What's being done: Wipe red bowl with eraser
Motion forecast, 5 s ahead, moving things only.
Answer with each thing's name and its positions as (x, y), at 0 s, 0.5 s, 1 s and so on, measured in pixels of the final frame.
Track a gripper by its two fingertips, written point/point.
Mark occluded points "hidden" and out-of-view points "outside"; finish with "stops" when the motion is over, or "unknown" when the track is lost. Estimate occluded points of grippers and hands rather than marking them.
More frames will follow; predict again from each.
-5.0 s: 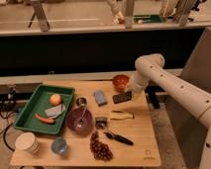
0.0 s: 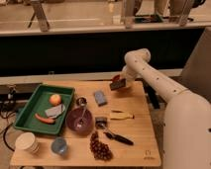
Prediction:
black rectangular eraser: (118, 84) (118, 83) (120, 81) (122, 80) (122, 80) (123, 82) (122, 82) (122, 81) (122, 82) (123, 82) (124, 83)
robot's right gripper: (124, 84)/(123, 83) (124, 82)/(123, 81) (126, 80)/(125, 79) (128, 79)/(128, 78) (129, 80)/(128, 79) (130, 82)/(129, 81) (129, 81)/(128, 81) (127, 78)/(126, 77) (126, 77)/(126, 76) (127, 80)/(127, 80) (130, 81)/(130, 80)

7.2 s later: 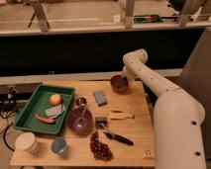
robot's right gripper: (126, 81)/(125, 80) (131, 81)/(131, 80) (130, 79)/(129, 78) (128, 78)/(127, 77) (126, 78)/(125, 77) (123, 80)/(122, 79) (125, 82)/(124, 82) (131, 80)/(130, 79) (130, 78)/(129, 77) (127, 78)/(126, 77) (124, 79)/(123, 78)

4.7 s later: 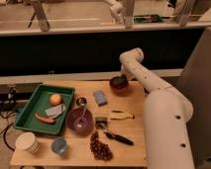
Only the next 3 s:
black rectangular eraser: (119, 81) (118, 83) (120, 84) (123, 84) (124, 82) (120, 81) (116, 82)
robot's right gripper: (125, 78)/(125, 77) (123, 80)/(122, 80) (123, 83)/(122, 82) (130, 82)/(129, 81) (130, 79)/(129, 78) (125, 78)/(124, 77) (121, 80)/(121, 79)

